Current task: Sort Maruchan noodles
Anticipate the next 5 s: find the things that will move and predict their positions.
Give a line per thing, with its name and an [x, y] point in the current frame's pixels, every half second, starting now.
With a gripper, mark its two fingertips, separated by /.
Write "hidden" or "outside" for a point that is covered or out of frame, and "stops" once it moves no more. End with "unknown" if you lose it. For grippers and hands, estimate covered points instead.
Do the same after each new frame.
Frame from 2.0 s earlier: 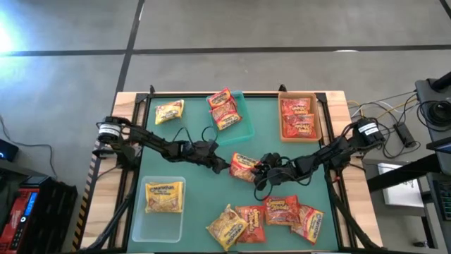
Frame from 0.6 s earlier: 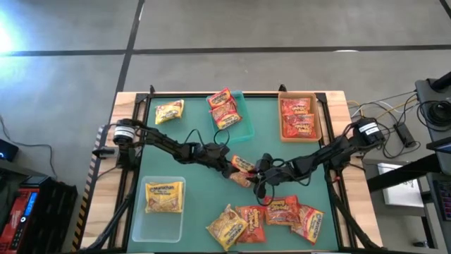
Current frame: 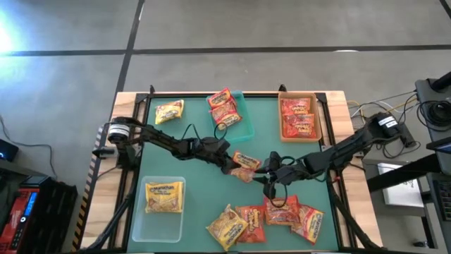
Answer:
red and yellow noodle packet: [245, 167] [245, 138] [228, 117] [230, 121] [233, 126] stops
orange-red noodle packet: [281, 210] [281, 210] [281, 210] [281, 210] [281, 210] [277, 199] [273, 187] [269, 176] [269, 176] [266, 176] [252, 175]
robot's left gripper: [239, 164]/[241, 166] [239, 136]/[240, 139] [222, 114]/[224, 117] [218, 108]/[222, 112] [229, 109]/[232, 114] [233, 117]/[235, 123] [234, 120]/[236, 126] [237, 133]/[239, 139] [241, 161]/[243, 168] [242, 168]/[243, 175] [241, 173]/[242, 180]
robot's right gripper: [253, 178]/[254, 173] [253, 179]/[255, 174] [253, 179]/[255, 174] [253, 179]/[255, 174] [260, 199]/[261, 194] [275, 226]/[277, 223] [285, 208]/[289, 204] [271, 186]/[274, 181] [276, 183]/[279, 177] [275, 181]/[278, 177] [258, 177]/[261, 172]

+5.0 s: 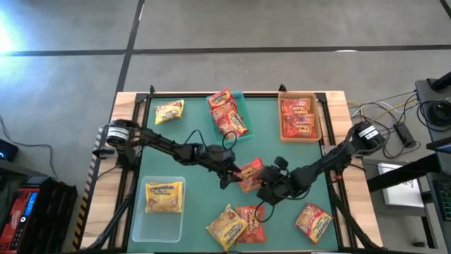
orange-red noodle packet: [252, 175] [252, 174] [252, 174] [252, 174] [252, 174] [251, 173] [251, 171] [250, 170] [249, 168] [252, 158] [258, 153]
robot's left gripper: [241, 173]/[242, 180] [241, 177]/[242, 184] [237, 171]/[240, 178] [237, 169]/[240, 176] [237, 169]/[240, 176] [238, 167]/[241, 175] [238, 167]/[241, 174] [239, 167]/[242, 174] [238, 164]/[240, 172] stops
robot's right gripper: [258, 177]/[261, 172] [258, 175]/[261, 169] [266, 171]/[270, 166] [270, 174]/[276, 169] [263, 175]/[269, 172] [259, 172]/[264, 169] [254, 170]/[260, 167] [255, 170]/[258, 168] [255, 170]/[258, 168] [257, 160]/[260, 157] [262, 145]/[265, 142]

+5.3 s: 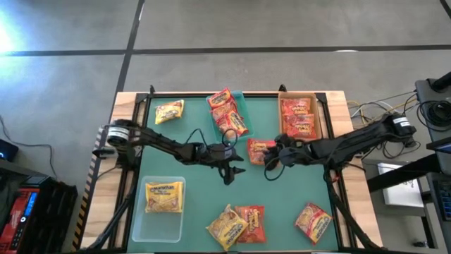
orange-red noodle packet: [262, 152] [258, 155] [253, 161] [252, 165] [254, 166] [254, 166] [253, 166] [254, 160] [256, 151] [258, 142] [287, 116]
robot's left gripper: [243, 161]/[245, 170] [247, 155]/[249, 164] [246, 156]/[247, 165] [242, 160]/[244, 169] [240, 160]/[242, 169] [240, 160]/[242, 169] [240, 160]/[242, 169] [240, 162]/[242, 171] [234, 163]/[236, 172] stops
robot's right gripper: [263, 152]/[267, 149] [263, 154]/[267, 151] [252, 174]/[256, 170] [262, 172]/[267, 168] [266, 167]/[274, 162] [260, 166]/[268, 162] [252, 169]/[258, 166] [251, 170]/[255, 168] [252, 167]/[255, 165] [259, 148]/[262, 145] [286, 126]/[291, 123]

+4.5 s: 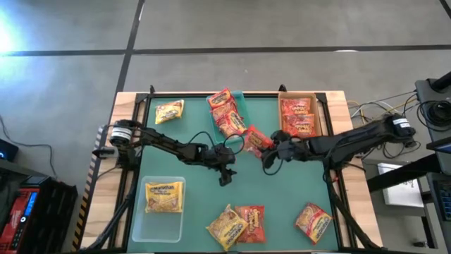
orange-red noodle packet: [258, 142] [287, 116] [290, 118] [294, 120] [291, 124] [294, 124] stops
robot's right gripper: [259, 148]/[262, 145] [286, 126]/[291, 123] [296, 128]/[301, 125] [296, 131]/[300, 126] [296, 130]/[301, 123] [302, 128]/[307, 121] [302, 137]/[309, 131] [286, 156]/[293, 153] [285, 190]/[292, 187] [317, 223]/[325, 219] [316, 226]/[323, 220]

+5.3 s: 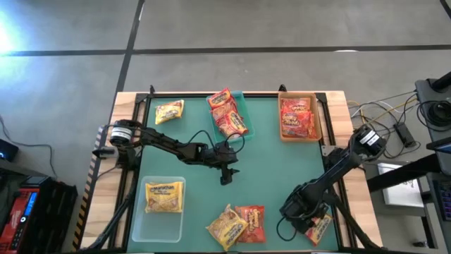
red and yellow noodle packet: [314, 224] [304, 219] [280, 203] [259, 186] [259, 186] [260, 187] [261, 187] [262, 187] [263, 188] [264, 186] [269, 173]
robot's left gripper: [238, 161]/[239, 171] [238, 161]/[239, 171] [238, 161]/[240, 170] [238, 161]/[240, 171] [244, 174]/[245, 182] [245, 179]/[248, 183] [250, 180]/[253, 183] [254, 183]/[258, 186] [257, 183]/[261, 187] [258, 181]/[260, 183] [264, 168]/[266, 170]
robot's right gripper: [316, 227]/[322, 221] [302, 218]/[308, 211] [284, 203]/[289, 197] [261, 188]/[265, 182] [264, 189]/[268, 182] [267, 193]/[270, 185] [268, 194]/[271, 186] [267, 193]/[270, 185] [269, 196]/[271, 188] [268, 196]/[271, 188] [272, 206]/[274, 198]

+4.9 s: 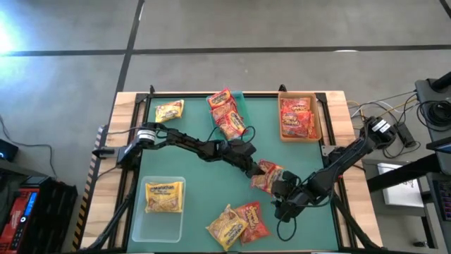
red and yellow noodle packet: [268, 177] [276, 154] [269, 137] [246, 125] [233, 124] stops
robot's left gripper: [262, 171]/[264, 173] [273, 151]/[274, 154] [269, 131]/[271, 135] [242, 119]/[245, 124] [227, 119]/[230, 124] [228, 126]/[230, 131] [221, 118]/[224, 125] [215, 112]/[218, 121] [211, 132]/[215, 140] [211, 145]/[215, 154] [211, 142]/[215, 151]
robot's right gripper: [271, 203]/[273, 194] [272, 210]/[273, 202] [272, 211]/[273, 202] [269, 205]/[270, 196] [267, 201]/[269, 192] [267, 200]/[268, 191] [266, 200]/[269, 191] [266, 198]/[269, 190] [259, 204]/[263, 198] [252, 224]/[255, 218] [249, 238]/[251, 233]

